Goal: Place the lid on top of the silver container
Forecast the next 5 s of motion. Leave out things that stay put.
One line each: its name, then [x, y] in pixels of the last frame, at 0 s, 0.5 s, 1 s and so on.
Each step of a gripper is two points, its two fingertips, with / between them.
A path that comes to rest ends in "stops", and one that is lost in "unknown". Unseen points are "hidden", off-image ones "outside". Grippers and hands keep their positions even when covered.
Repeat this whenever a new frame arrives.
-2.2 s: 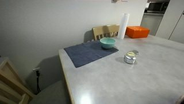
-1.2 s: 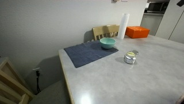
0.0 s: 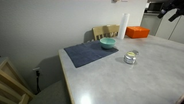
gripper: [169, 20]/[159, 17] [173, 24]/[161, 22] [168, 35]/[155, 35] [160, 39]/[149, 40] [159, 42]/[152, 44] [151, 43]/[145, 45] [144, 45]/[138, 48] [139, 45]/[132, 48] [138, 47]/[131, 49] [138, 50]/[130, 52] [138, 51]/[131, 53]

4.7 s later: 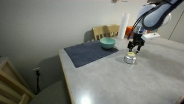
small round silver lid: [135, 53] [135, 53] [135, 53] [135, 53] [135, 53] [135, 53] [135, 53] [134, 53] [134, 53] [133, 52] [133, 47]
gripper: [138, 50]/[130, 52] [139, 50]/[131, 53] [140, 51]/[132, 53] [140, 51]/[132, 53] [139, 50]/[131, 52] [140, 51]/[132, 54] [139, 51]/[132, 54] [138, 52]/[131, 54] [137, 52]/[131, 53] [136, 50]/[130, 53] [136, 44]/[130, 48]

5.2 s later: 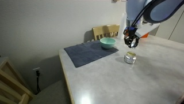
small round silver lid: [133, 45] [133, 48] [134, 50] [133, 53] [132, 53] [131, 52] [131, 52] [130, 54] stops
gripper: [136, 43]/[130, 47] [136, 45]/[130, 50] [136, 47]/[130, 52] [134, 51]/[130, 56] [134, 52]/[129, 56] [132, 50]/[128, 54] [132, 51]/[128, 54] [132, 51]/[128, 54] [131, 52]/[127, 55] stops

